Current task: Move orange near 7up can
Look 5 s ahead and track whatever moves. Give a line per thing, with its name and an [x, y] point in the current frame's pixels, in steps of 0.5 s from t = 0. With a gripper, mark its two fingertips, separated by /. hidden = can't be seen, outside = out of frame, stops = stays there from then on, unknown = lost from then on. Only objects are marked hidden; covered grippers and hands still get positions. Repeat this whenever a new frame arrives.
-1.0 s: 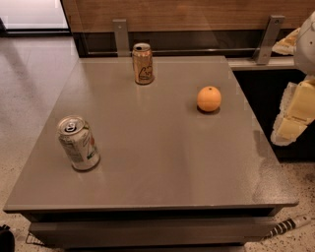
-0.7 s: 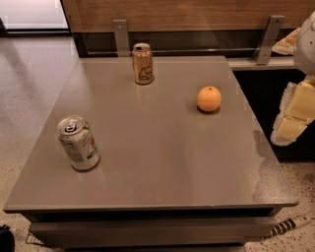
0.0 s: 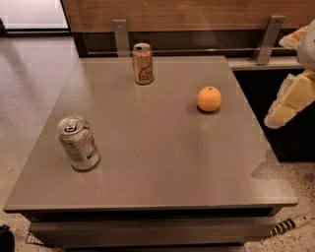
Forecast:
robot gripper: [269, 124]/[281, 43] [248, 115]/[271, 48] [227, 106]/[259, 51] [221, 106]/[254, 56] [220, 107]/[251, 58] [214, 109]/[241, 63] [208, 116]/[232, 72] [201, 120]/[222, 79] [191, 119]/[210, 84] [191, 109]/[201, 89] [190, 107]/[200, 90]

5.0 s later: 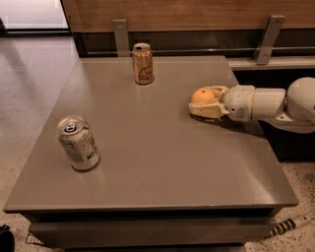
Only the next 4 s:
orange: [203, 100] [202, 100] [200, 98] [184, 111] [169, 124] [151, 139] [127, 157] [117, 164] [115, 166]
robot gripper: [190, 107]/[200, 90] [189, 107]/[199, 90] [187, 106]/[197, 88] [170, 120]/[181, 100] [154, 133]/[165, 112] [134, 149]/[147, 125] [109, 169]/[124, 142] [99, 177]/[114, 148] [97, 180]/[112, 150]

